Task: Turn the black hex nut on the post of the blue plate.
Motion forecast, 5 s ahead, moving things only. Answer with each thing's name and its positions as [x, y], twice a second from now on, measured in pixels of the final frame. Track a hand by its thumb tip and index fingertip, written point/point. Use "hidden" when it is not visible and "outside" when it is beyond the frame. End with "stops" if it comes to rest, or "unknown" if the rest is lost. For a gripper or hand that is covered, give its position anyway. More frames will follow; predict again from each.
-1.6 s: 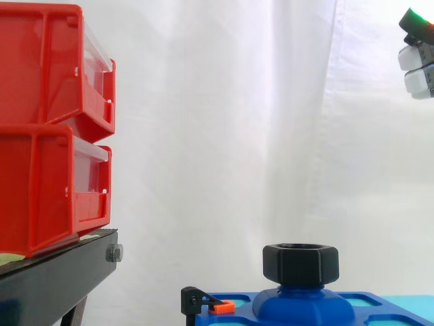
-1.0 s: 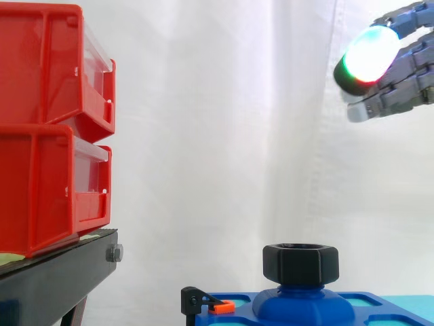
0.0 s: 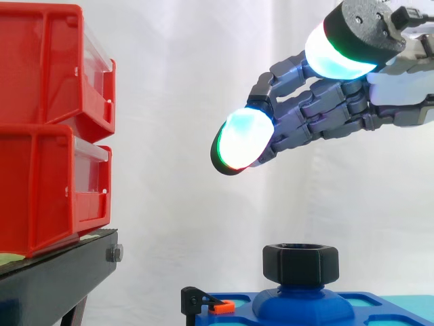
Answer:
five-fingered robot hand: [315, 60]/[229, 167] [317, 96]/[237, 190] [320, 133]/[244, 214] [322, 170]/[252, 237] [305, 198]/[236, 258] [319, 218]/[238, 271] [328, 222]/[244, 270] [322, 174]/[247, 231] [327, 207]/[229, 225] [316, 253]/[208, 258] [316, 237]/[226, 279]

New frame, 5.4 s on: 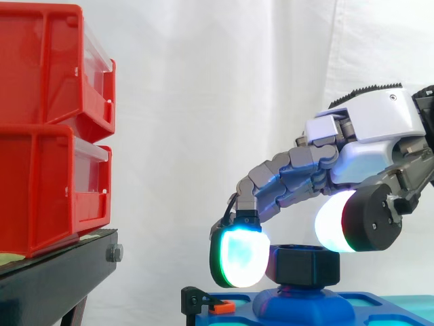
five-fingered robot hand: [322, 232]/[241, 282] [325, 228]/[245, 274] [332, 218]/[252, 263] [322, 176]/[242, 231] [309, 174]/[225, 232] [311, 195]/[225, 256] [323, 211]/[237, 274] [330, 223]/[248, 284] [330, 223]/[248, 280] [333, 214]/[251, 267] [322, 184]/[244, 238]

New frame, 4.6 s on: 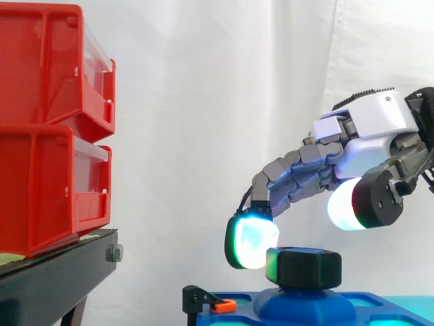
five-fingered robot hand: [334, 213]/[252, 264] [320, 176]/[242, 232] [315, 162]/[239, 221] [324, 181]/[244, 243] [332, 200]/[250, 265] [339, 214]/[252, 277] [342, 221]/[248, 275] [347, 219]/[251, 269] [346, 196]/[258, 250] [329, 167]/[247, 230] [321, 171]/[235, 236]

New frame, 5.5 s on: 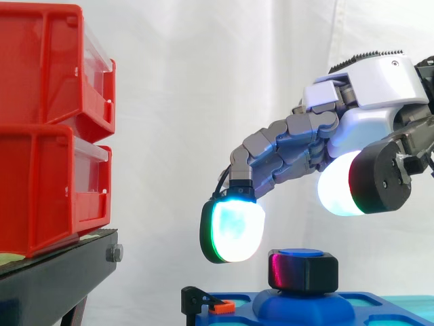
five-fingered robot hand: [324, 194]/[233, 257] [343, 212]/[254, 275] [342, 210]/[253, 268] [343, 199]/[256, 252] [343, 184]/[263, 238] [327, 148]/[245, 209] [325, 168]/[239, 232] [330, 193]/[242, 258] [344, 214]/[255, 278] [347, 214]/[258, 277] [346, 206]/[257, 264]

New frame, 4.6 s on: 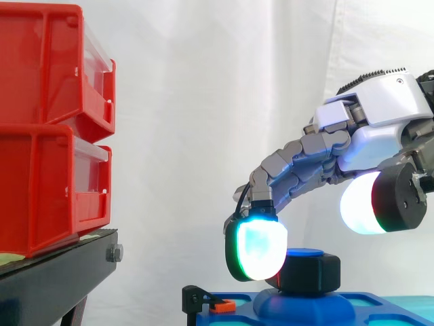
five-fingered robot hand: [347, 213]/[258, 276] [346, 204]/[257, 261] [343, 196]/[255, 251] [338, 189]/[252, 244] [334, 182]/[248, 238] [329, 191]/[240, 248] [330, 225]/[239, 280] [337, 237]/[246, 290] [338, 239]/[247, 286] [339, 237]/[246, 278] [342, 232]/[252, 272]

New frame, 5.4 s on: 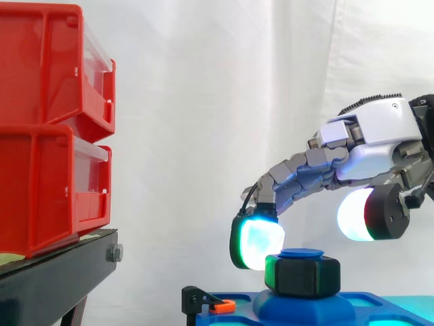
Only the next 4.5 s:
five-fingered robot hand: [344, 224]/[257, 266] [335, 216]/[243, 251] [327, 218]/[223, 240] [328, 243]/[220, 254] [325, 278]/[231, 272] [327, 298]/[234, 285] [328, 307]/[238, 291] [327, 308]/[240, 293] [326, 309]/[241, 295] [325, 310]/[241, 297]

